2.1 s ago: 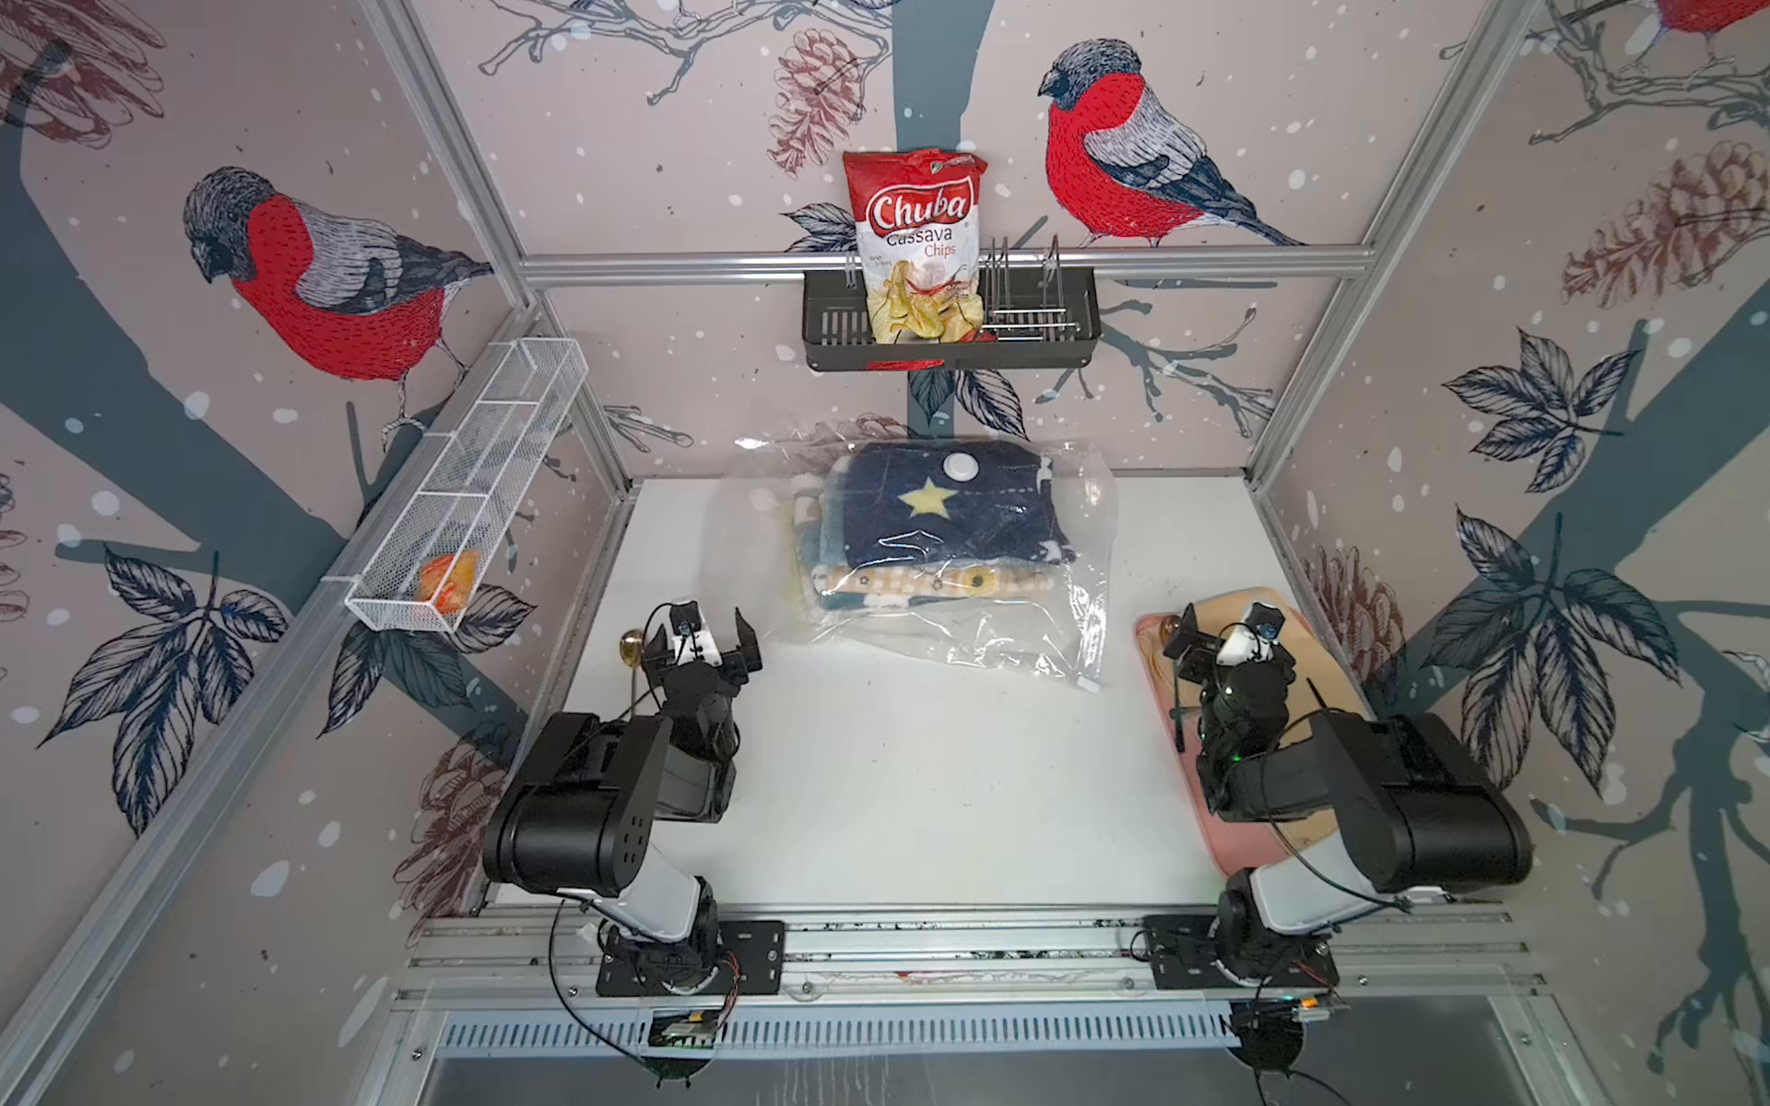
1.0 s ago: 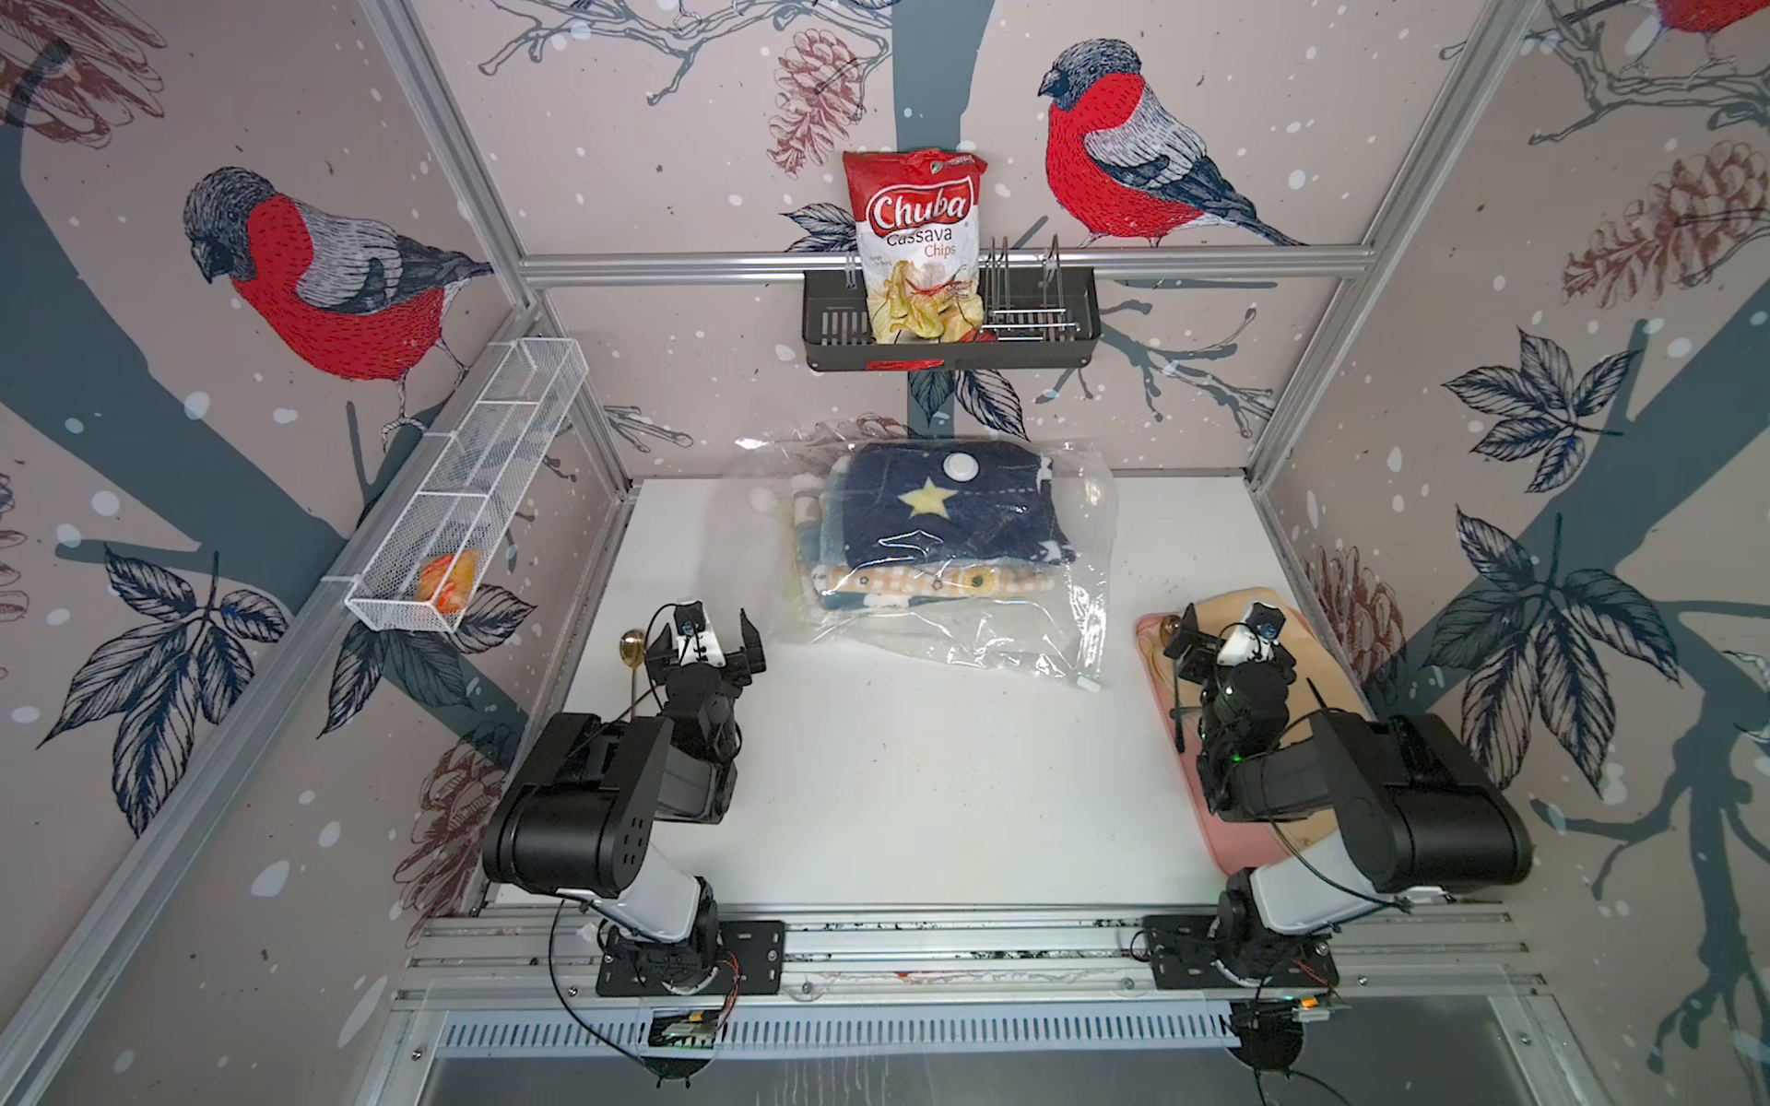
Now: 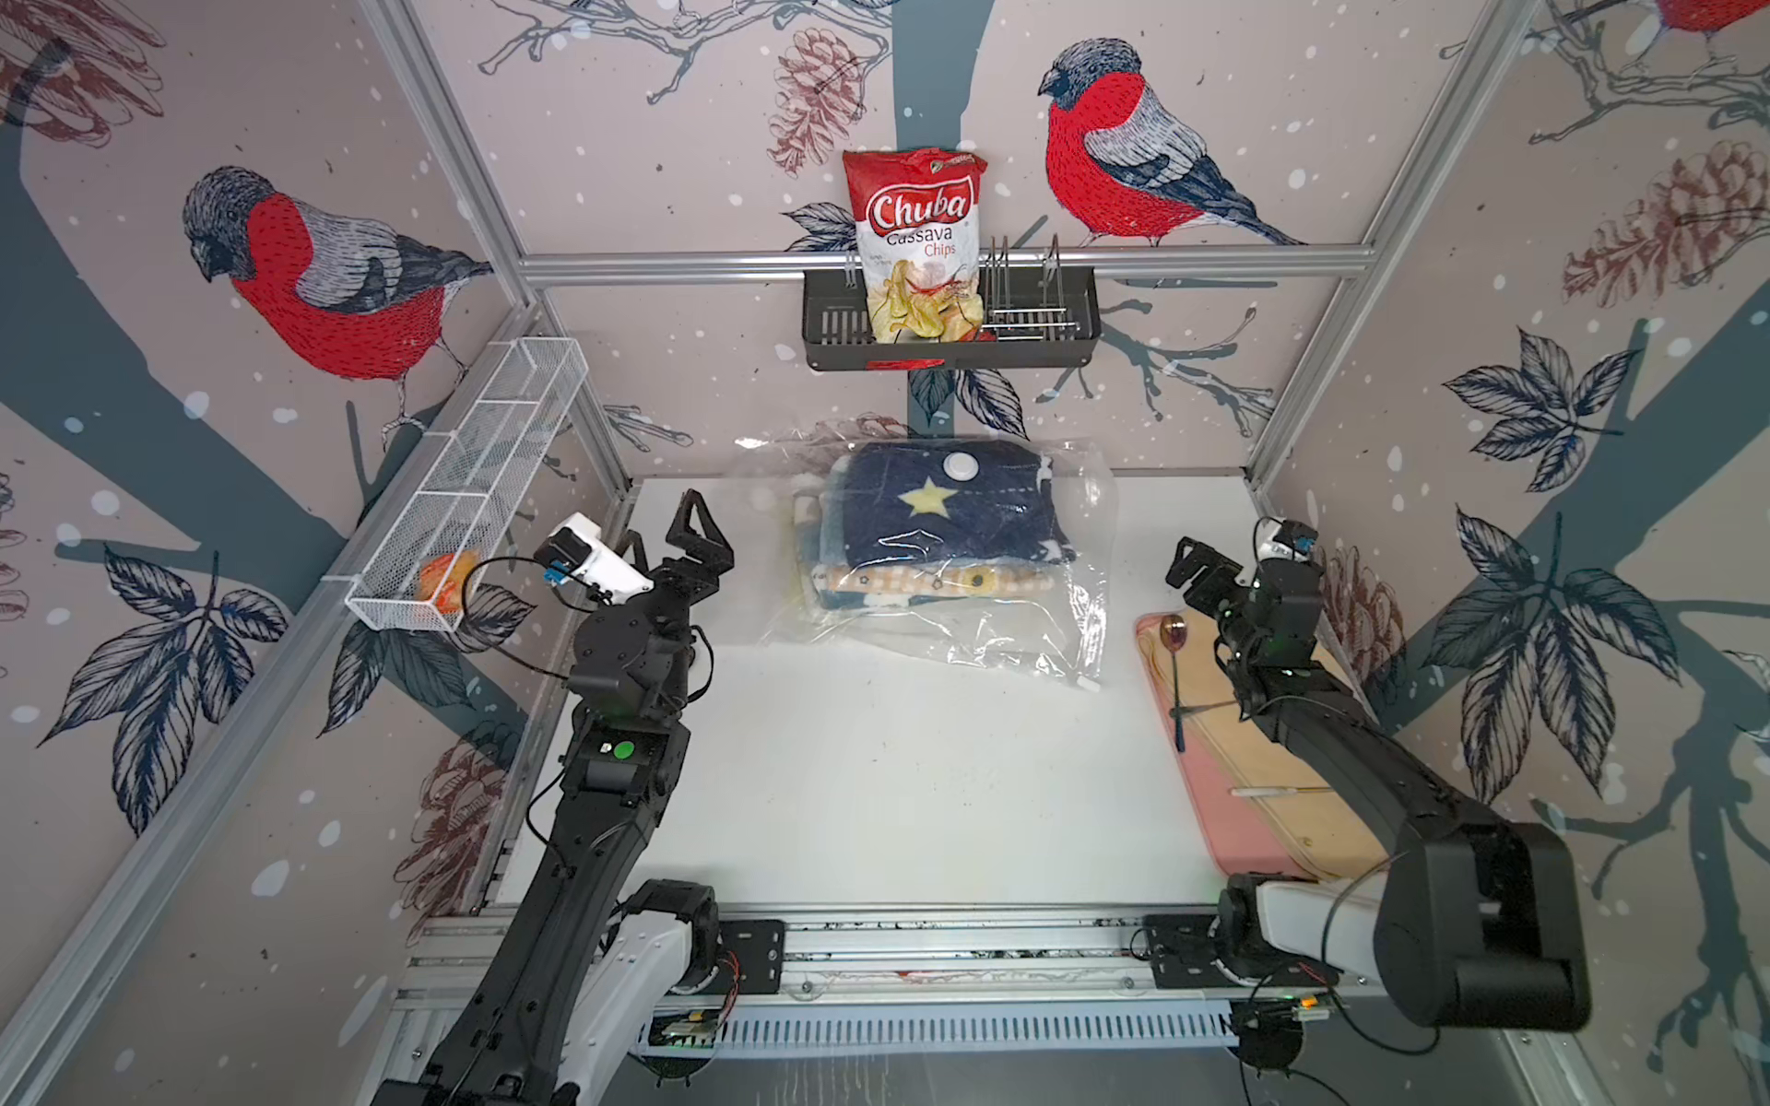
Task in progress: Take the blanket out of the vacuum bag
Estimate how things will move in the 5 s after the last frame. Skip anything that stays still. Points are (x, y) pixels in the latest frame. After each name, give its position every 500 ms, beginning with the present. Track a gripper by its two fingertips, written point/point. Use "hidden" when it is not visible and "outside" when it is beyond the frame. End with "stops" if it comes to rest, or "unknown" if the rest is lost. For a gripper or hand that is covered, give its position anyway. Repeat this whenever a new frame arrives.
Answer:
clear plastic vacuum bag: (926, 553) (926, 553) (926, 553) (926, 553) (924, 555) (917, 569) (909, 592) (902, 600) stops
navy blanket with yellow star: (949, 506) (949, 506) (949, 506) (949, 506) (949, 508) (937, 523) (921, 553) (910, 564) stops
light blue patterned blanket: (932, 528) (932, 528) (932, 528) (932, 528) (932, 530) (923, 542) (907, 567) (899, 575) stops
robot's left gripper: (641, 531)/(698, 496) (756, 605)/(757, 604) (795, 622)/(804, 611) (811, 608)/(820, 598) (811, 613)/(812, 612) (810, 599)/(810, 598) (781, 539)/(782, 538) (786, 529)/(787, 528) (790, 586)/(845, 573) (822, 626)/(879, 639) (864, 655)/(913, 670)
robot's right gripper: (1185, 544)/(1241, 577) (1130, 560)/(1158, 579) (1092, 569)/(1108, 584) (1082, 575)/(1090, 582) (1052, 597)/(1053, 597) (1002, 638)/(1002, 638) (879, 689)/(880, 689) (827, 697)/(846, 701) (926, 714)/(957, 711) (1079, 601)/(1117, 620) (1069, 574)/(1095, 596)

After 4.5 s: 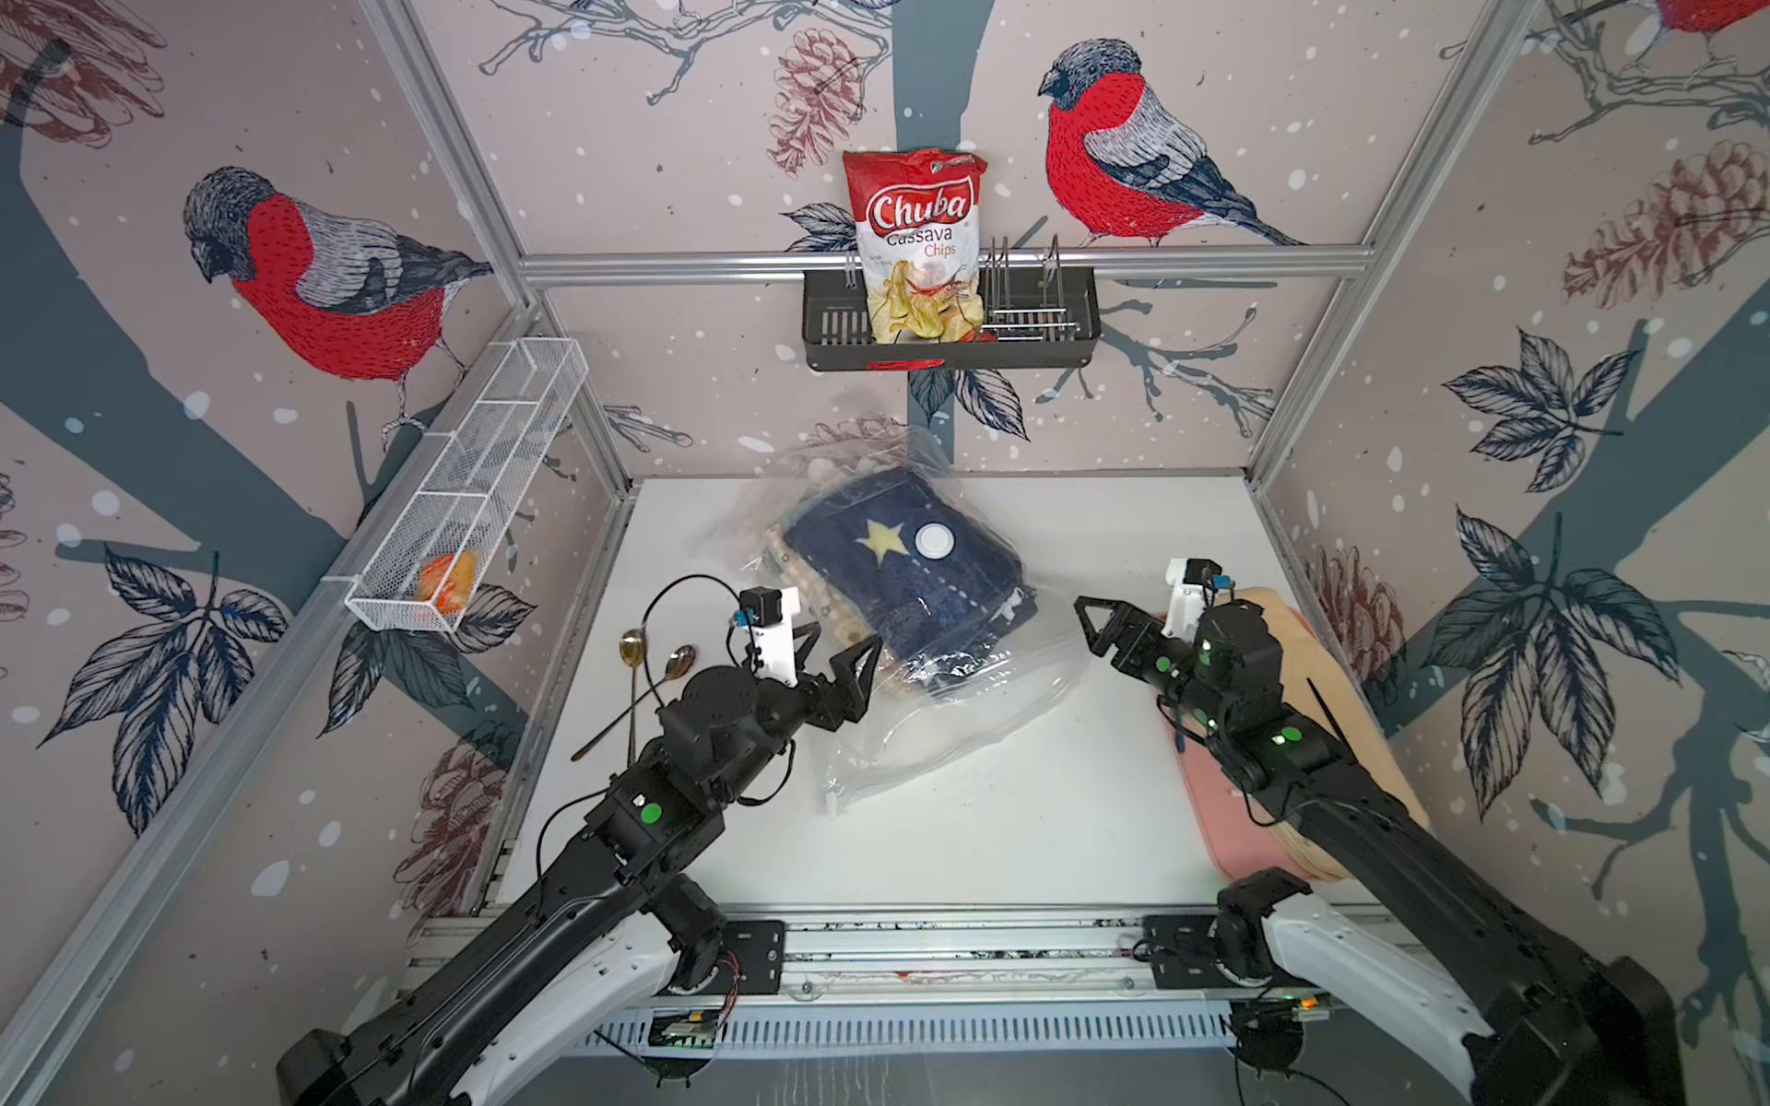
clear plastic vacuum bag: (902, 603) (896, 601) (891, 599) (885, 597) (885, 597) (885, 597) (884, 596) (883, 592) (877, 589) stops
robot's left gripper: (822, 626)/(879, 639) (864, 655)/(913, 670) (828, 673)/(881, 672) (847, 658)/(906, 662) (882, 656)/(940, 691) (880, 664)/(923, 705) (881, 678)/(894, 692) (878, 659)/(879, 659) (906, 626)/(907, 627) (886, 631)/(887, 631) (882, 626)/(883, 627)
robot's right gripper: (1079, 601)/(1117, 620) (1069, 574)/(1095, 596) (977, 563)/(999, 581) (950, 533)/(968, 553) (1023, 555)/(1036, 577) (1053, 619)/(1069, 638) (1044, 653)/(1062, 667) (1012, 710)/(1019, 716) (953, 669)/(967, 689) (937, 643)/(953, 668) (926, 643)/(936, 659)

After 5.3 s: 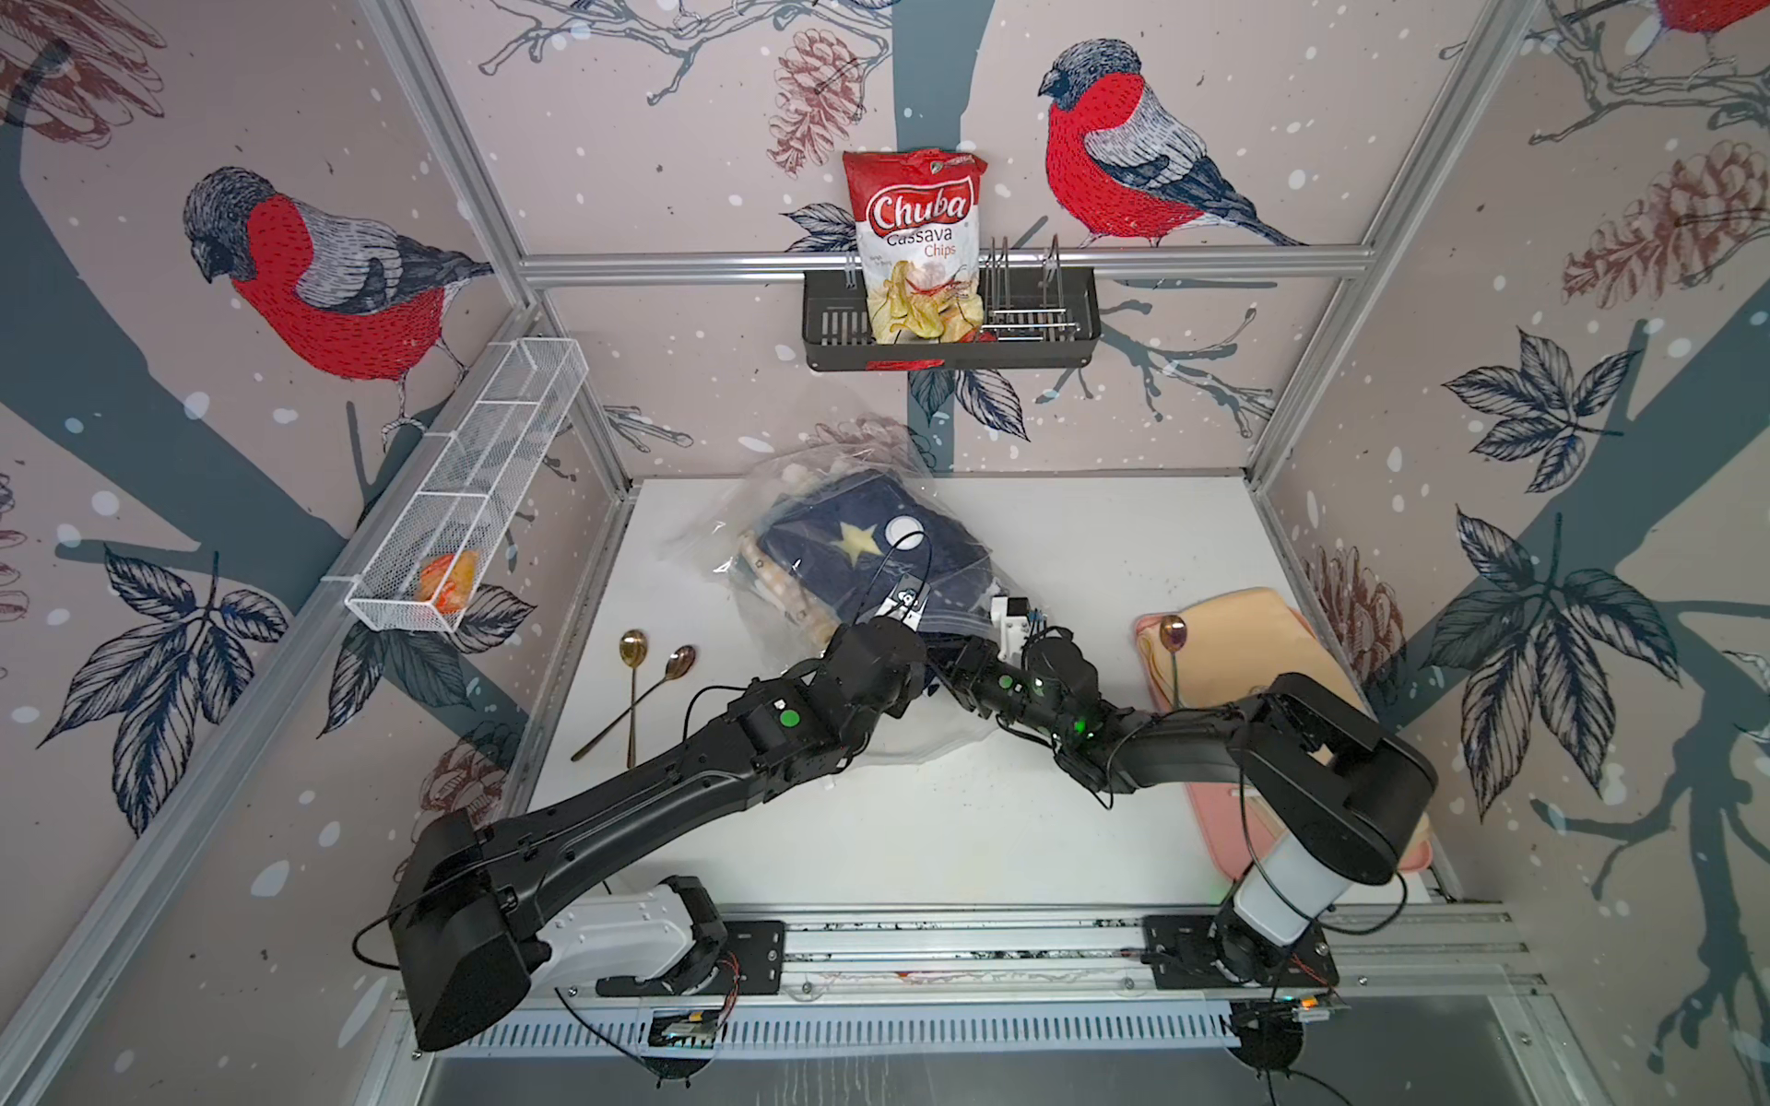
robot's right gripper: (920, 644)/(927, 657) (929, 655)/(945, 676) (916, 645)/(937, 672) (923, 647)/(931, 663) (918, 620)/(924, 635) (937, 642)/(951, 667) (935, 622)/(955, 652) (934, 615)/(958, 645) (932, 614)/(939, 625) stops

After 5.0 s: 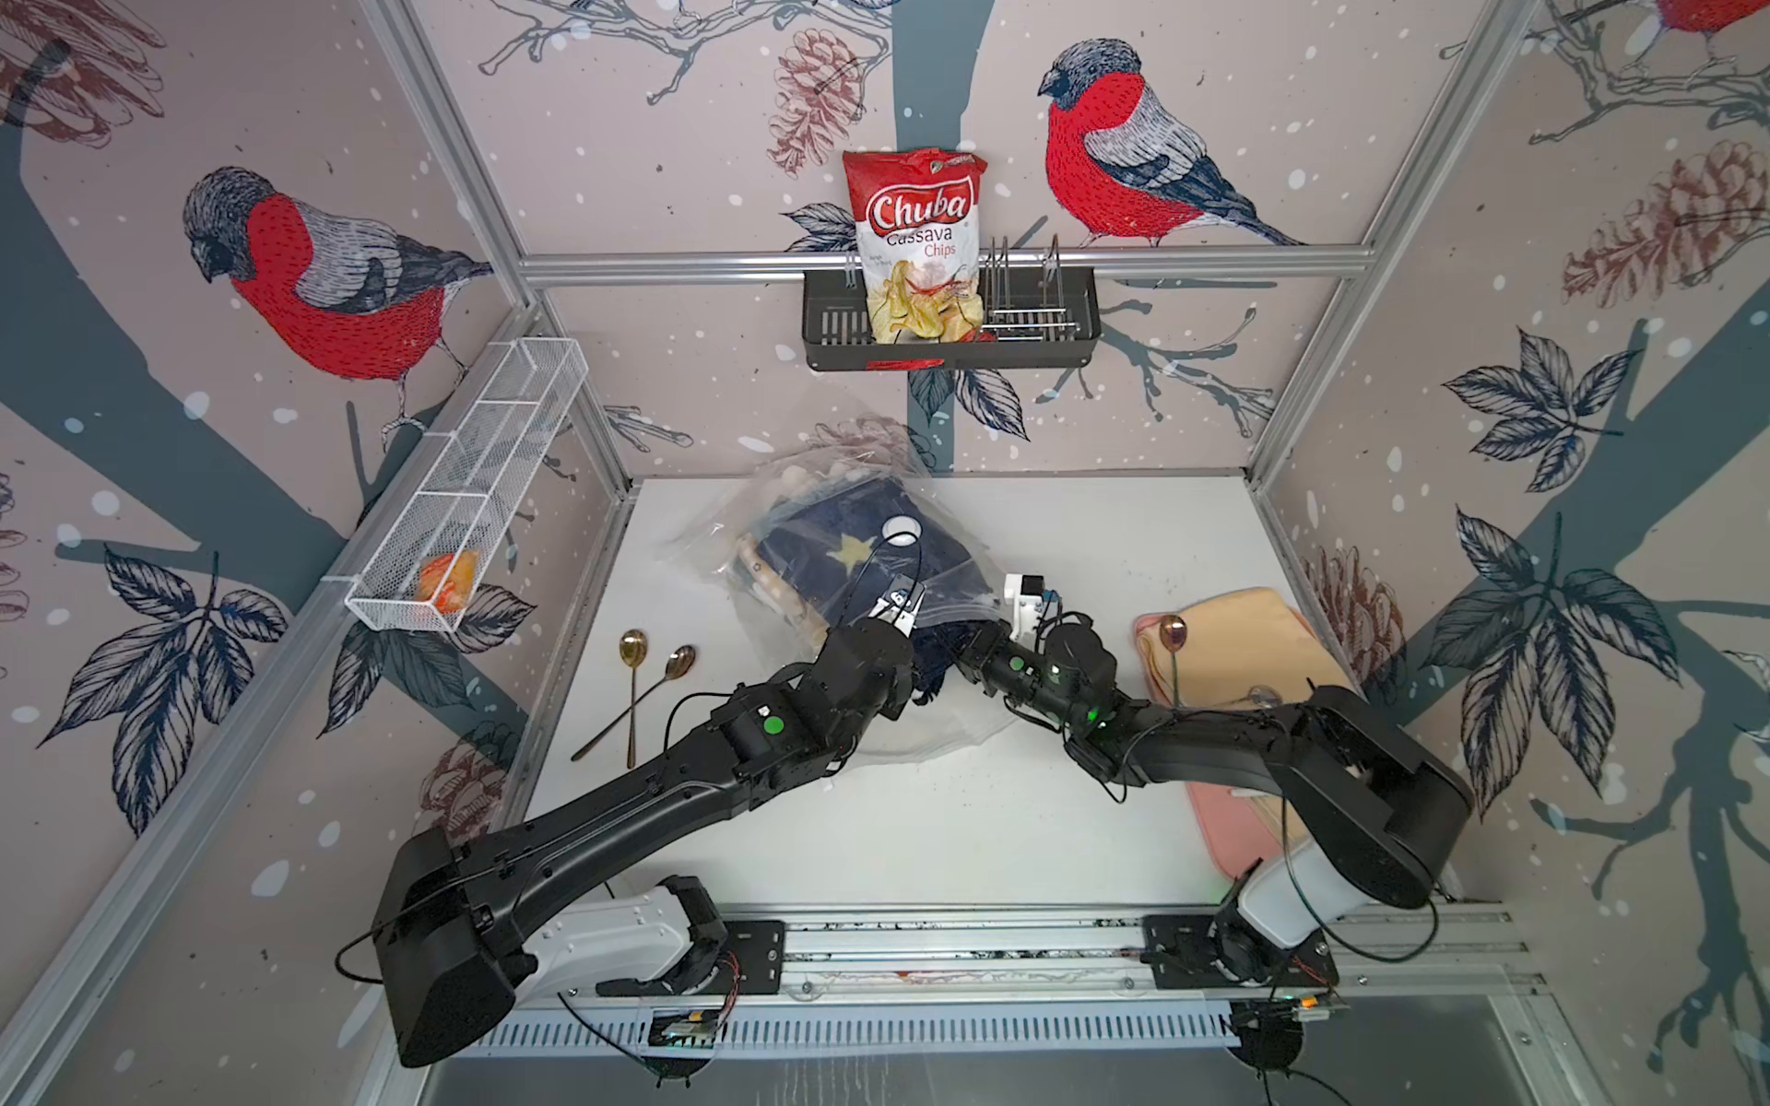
navy blanket with yellow star: (877, 578) (902, 625) (1008, 636) (1100, 568) (1137, 555) (1122, 571) (1084, 511) (1051, 523) (1041, 560) stops
robot's left gripper: (891, 632)/(892, 633) (880, 624)/(881, 624) (855, 614)/(856, 614) (832, 605)/(834, 606) (804, 596)/(805, 596) (795, 593)/(796, 593) (786, 589)/(787, 589) (790, 589)/(792, 589) (792, 588)/(793, 588) (794, 588)/(795, 588) (777, 585)/(778, 585)
robot's right gripper: (930, 624)/(931, 625) (957, 661)/(957, 662) (1046, 560)/(1047, 561) (1152, 446)/(1153, 447) (1177, 478)/(1178, 479) (1142, 518)/(1143, 520) (1106, 367)/(1107, 369) (1059, 582)/(1061, 583) (1052, 591)/(1077, 619) (1031, 632)/(1072, 662) (1002, 640)/(1006, 643)

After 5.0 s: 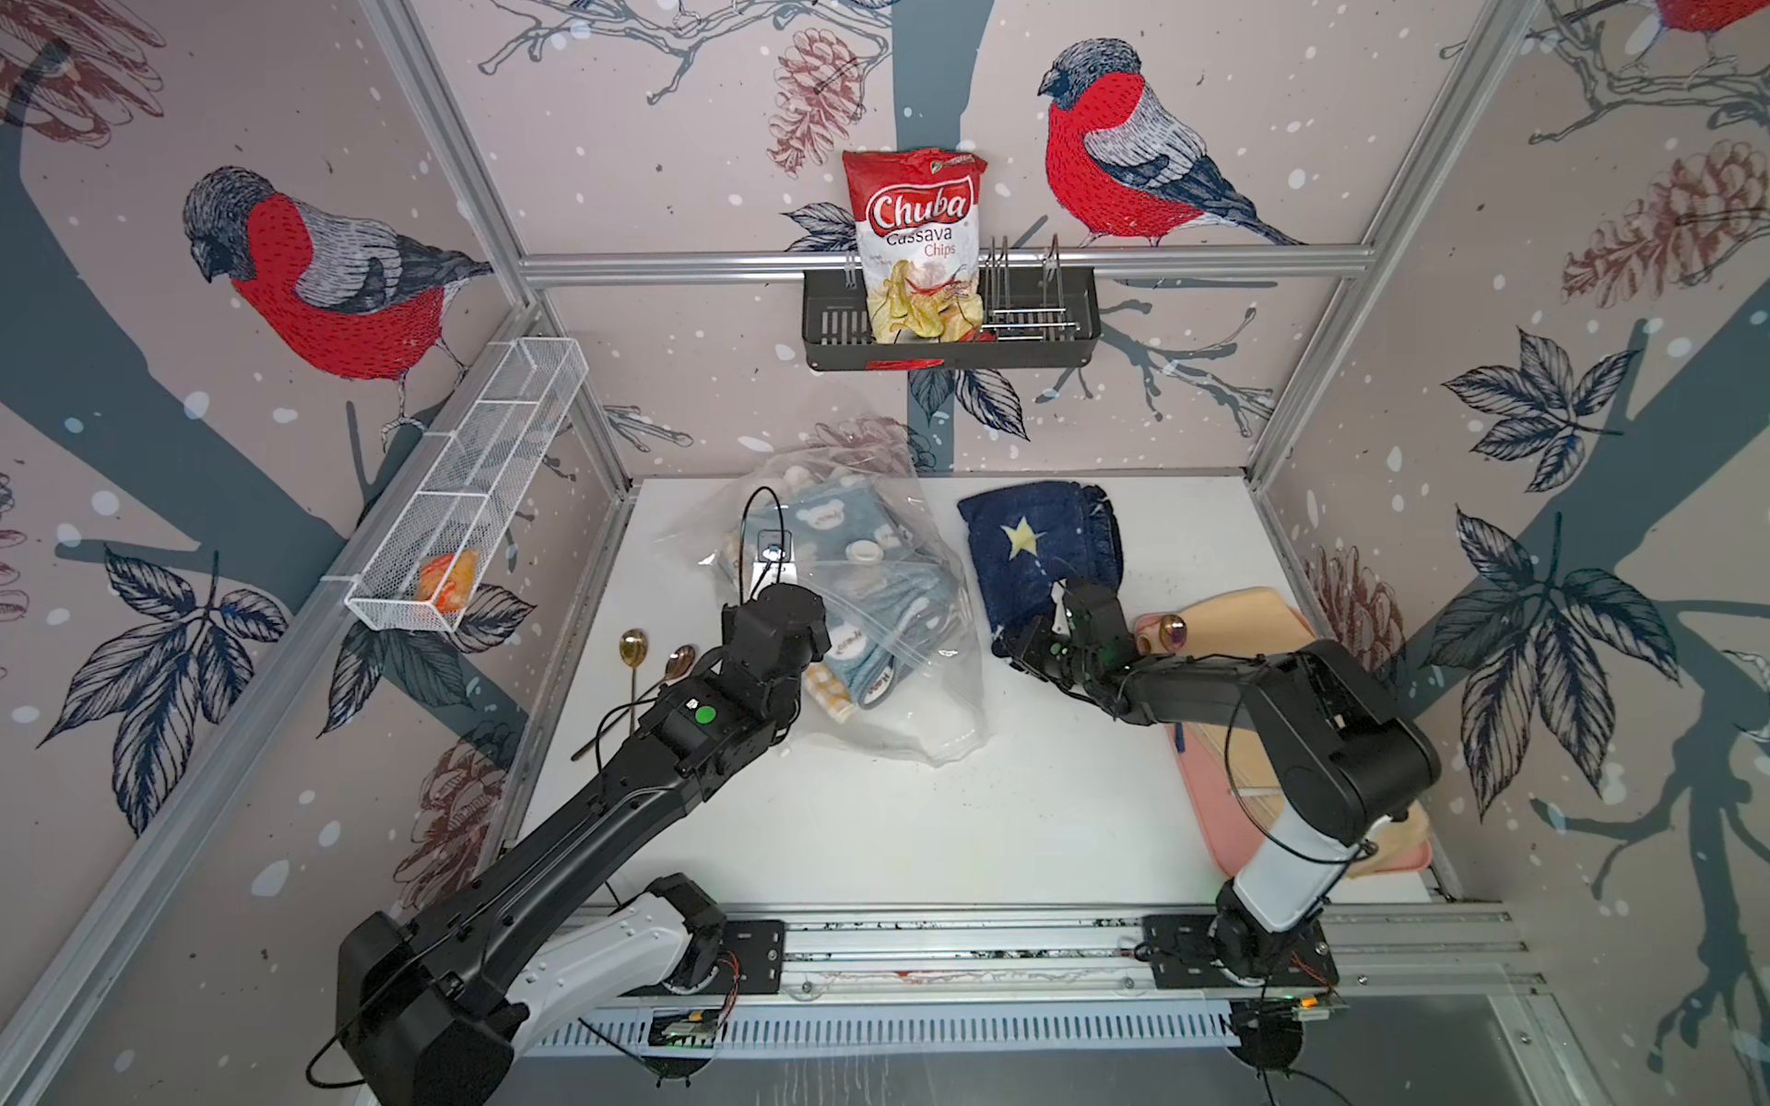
robot's right gripper: (1002, 640)/(1006, 643) (957, 625)/(982, 648) (1089, 655)/(1090, 656) (1067, 645)/(1083, 657) (1050, 621)/(1067, 632) (1084, 627)/(1085, 628) (1117, 631)/(1147, 644) (1086, 575)/(1106, 583) (1076, 626)/(1091, 632) (1069, 603)/(1089, 612) (1042, 580)/(1080, 593)

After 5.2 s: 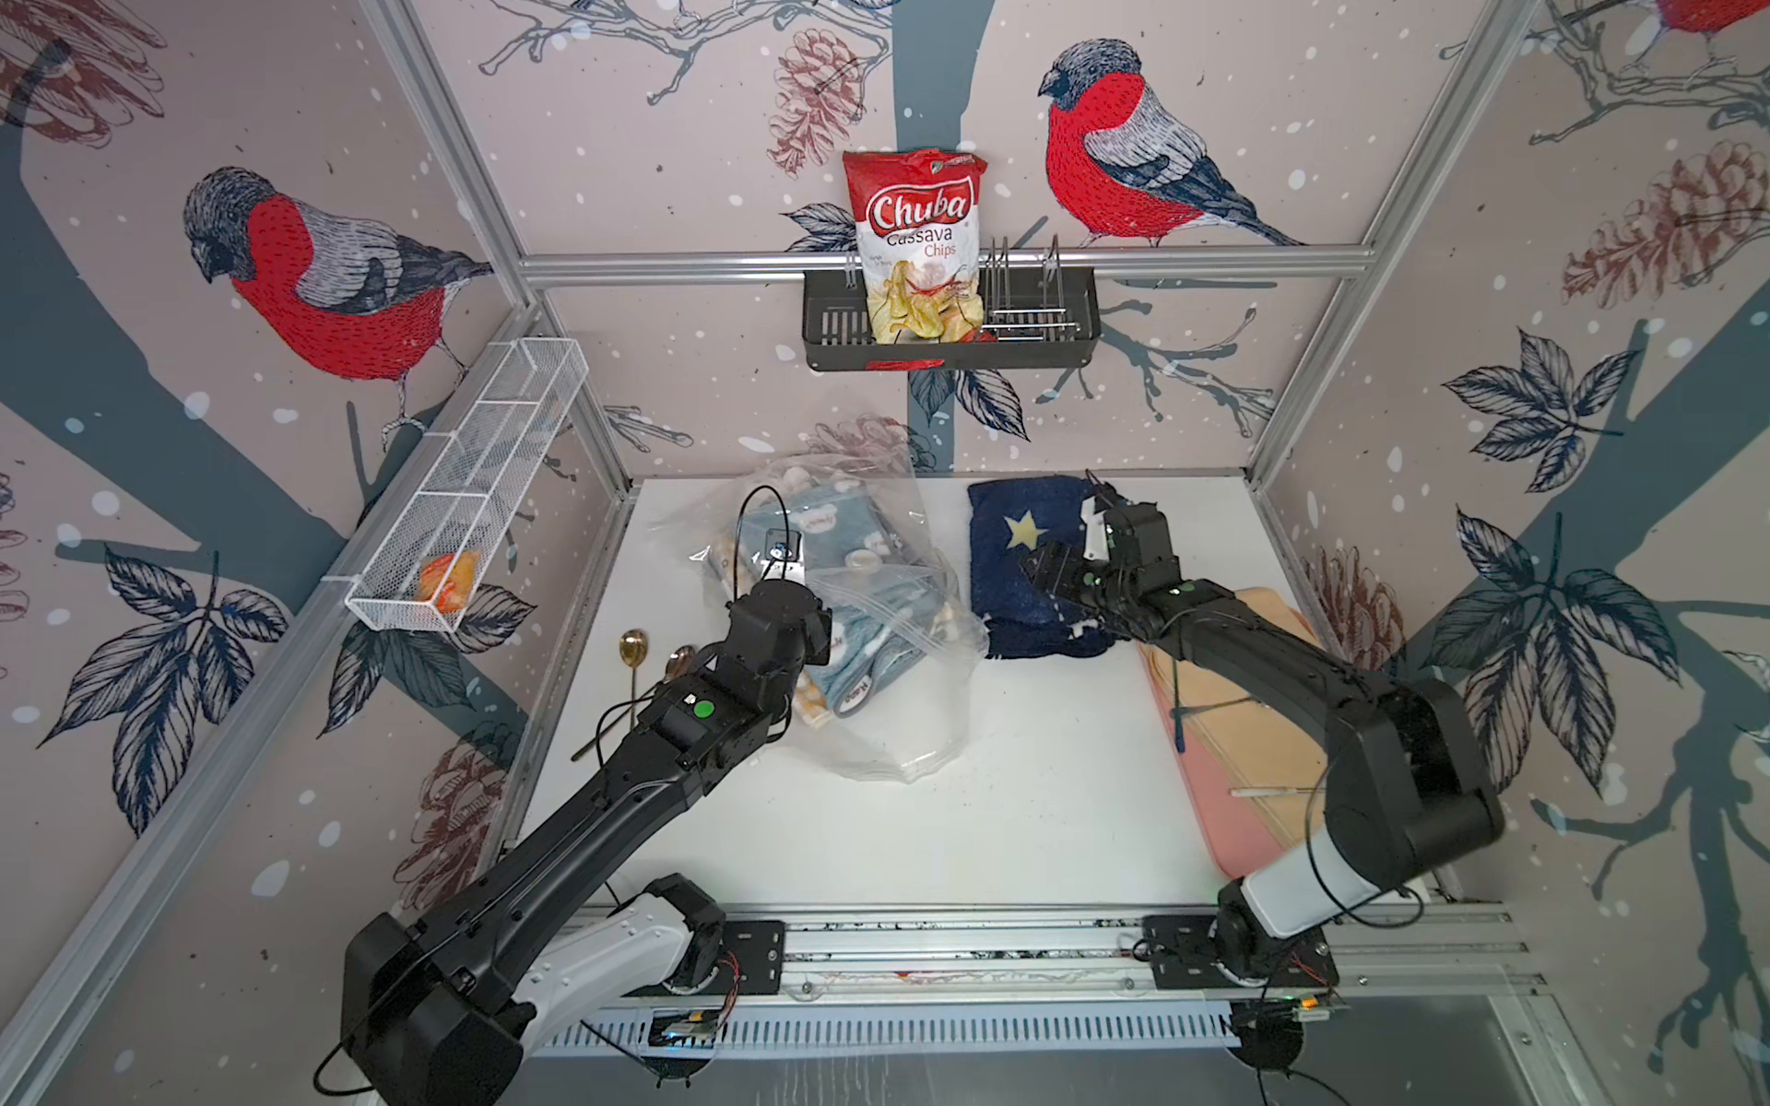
robot's left gripper: (788, 588)/(805, 590) (808, 597)/(825, 601) (825, 642)/(838, 647) (796, 631)/(829, 640) (803, 615)/(828, 620) (826, 629)/(827, 629) (831, 634)/(832, 635) (853, 618)/(855, 618) (859, 598)/(860, 598) (857, 617)/(859, 617) (871, 625)/(873, 626)
robot's right gripper: (1020, 560)/(1058, 575) (919, 545)/(946, 559) (880, 532)/(899, 547) (898, 508)/(917, 525) (943, 568)/(977, 580) (977, 650)/(978, 650) (901, 704)/(910, 707) (865, 688)/(874, 690) (845, 761)/(853, 760) (873, 670)/(883, 672) (880, 644)/(900, 660)

